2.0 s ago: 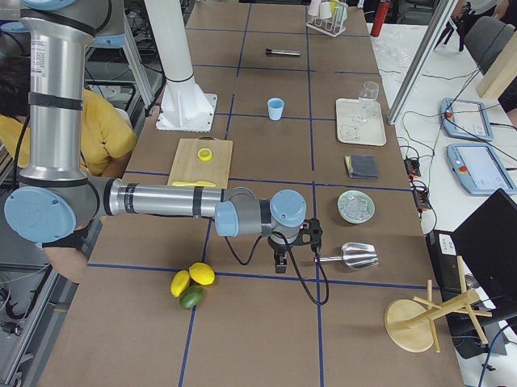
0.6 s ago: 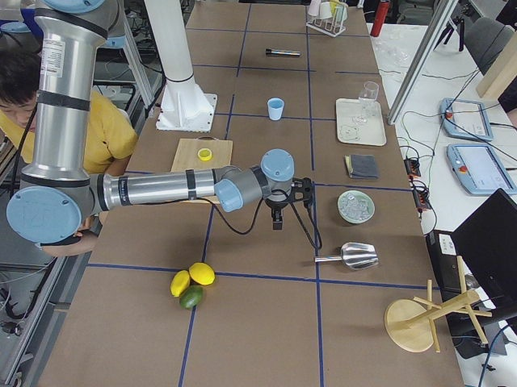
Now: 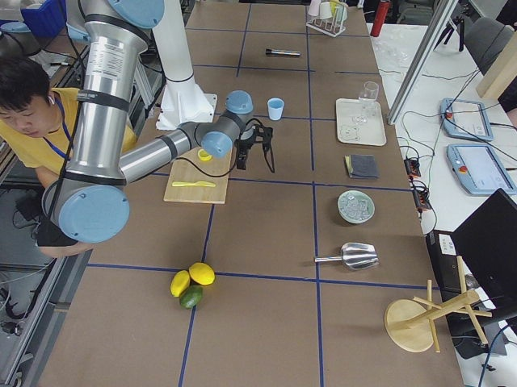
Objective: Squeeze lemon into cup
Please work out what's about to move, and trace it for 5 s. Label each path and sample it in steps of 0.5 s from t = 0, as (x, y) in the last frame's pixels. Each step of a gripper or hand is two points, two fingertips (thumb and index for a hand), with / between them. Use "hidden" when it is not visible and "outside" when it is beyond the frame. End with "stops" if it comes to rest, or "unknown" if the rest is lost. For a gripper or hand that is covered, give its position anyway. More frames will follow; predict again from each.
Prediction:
yellow lemon slice: (205, 153) (205, 153) (205, 153) (205, 153) (205, 153) (206, 153) (207, 152) (210, 147) (213, 138) (231, 123) (256, 105)
hand on the left: outside outside (87, 215)/(84, 224) (85, 207)/(82, 217) (83, 199)/(80, 209) stops
robot's right gripper: (248, 150)/(243, 169) (223, 134)/(217, 150) (216, 141)/(209, 155) (211, 145)/(204, 159) (209, 146)/(202, 159) (208, 150)/(203, 160) (208, 150)/(203, 159) (209, 147)/(204, 157) (211, 139)/(207, 147) (229, 125)/(226, 131) (257, 104)/(253, 110)

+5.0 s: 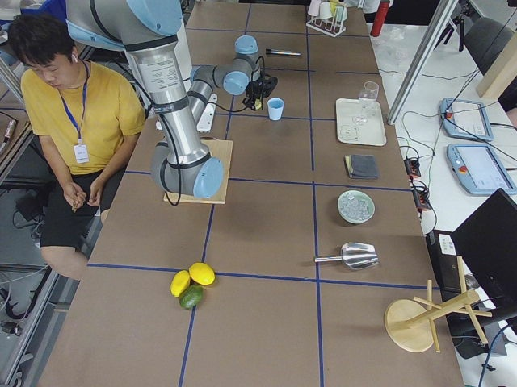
yellow lemon slice: (258, 104) (264, 102) (271, 100) (276, 98) hidden hidden hidden hidden hidden hidden hidden
robot's left gripper: outside outside outside outside outside outside outside outside/(286, 5) (288, 19)/(286, 25) (289, 39)/(288, 46) (290, 46)/(289, 53)
robot's right gripper: (258, 103)/(254, 109) (274, 91)/(270, 98) (278, 94)/(272, 101) (276, 97)/(271, 104) (275, 98)/(269, 106) (275, 98)/(269, 107) (279, 95)/(271, 106) (280, 105)/(272, 121) (280, 134)/(275, 152) (279, 143)/(276, 161) (280, 144)/(277, 162)

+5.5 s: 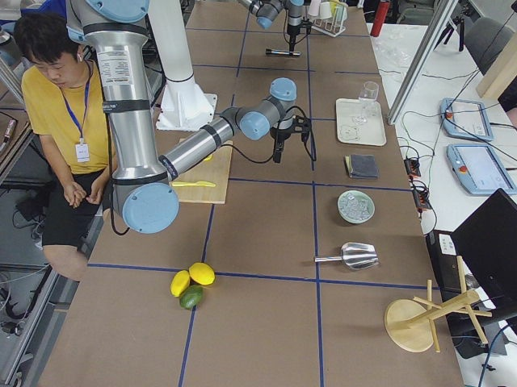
metal muddler with black tip: (283, 53) (284, 52) (285, 51) (292, 49) (291, 53) (288, 61) (287, 73) (286, 80) (285, 85) stops
robot's left gripper: (291, 48)/(289, 55) (290, 50)/(290, 55) (292, 52)/(292, 54) (302, 48)/(301, 50) (300, 54)/(298, 56) (302, 51)/(299, 53) (298, 65)/(295, 67) (290, 71)/(287, 73) (290, 77)/(288, 79) (291, 83)/(288, 86) (289, 87)/(287, 89)

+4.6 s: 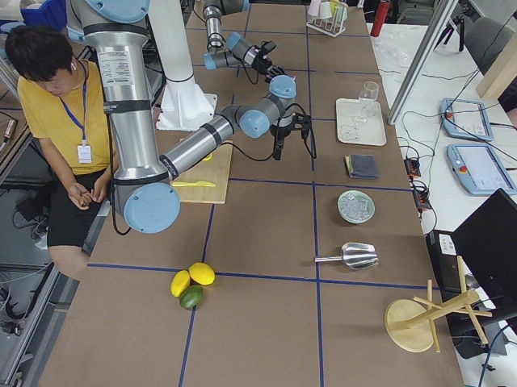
metal muddler with black tip: (284, 91) (286, 85) (287, 79) (290, 73) (302, 63) (301, 56) (296, 50) (290, 44) (286, 48) (284, 52) (283, 54)
robot's left gripper: (290, 84)/(288, 87) (289, 87)/(286, 90) (289, 84)/(286, 86) (297, 66)/(294, 69) (313, 54)/(310, 57) (312, 50)/(309, 52) (307, 38)/(306, 40) (297, 41)/(298, 43) (294, 46)/(294, 49) (292, 51)/(291, 54) (290, 53)/(290, 56)

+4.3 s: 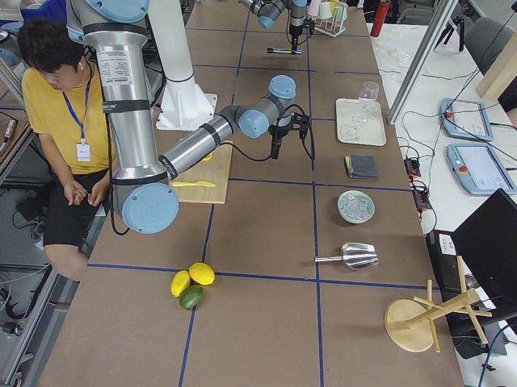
robot's left gripper: (292, 51)/(292, 53) (291, 52)/(291, 55) (289, 55)/(289, 58) (291, 49)/(290, 57) (306, 21)/(304, 29) outside/(303, 6) outside outside outside outside outside
robot's right gripper: (278, 139)/(275, 158) (278, 139)/(275, 157) (278, 139)/(275, 157) (278, 139)/(275, 158) (289, 151)/(287, 171) (300, 188)/(301, 211) (292, 217)/(295, 242) (284, 228)/(287, 254) stops

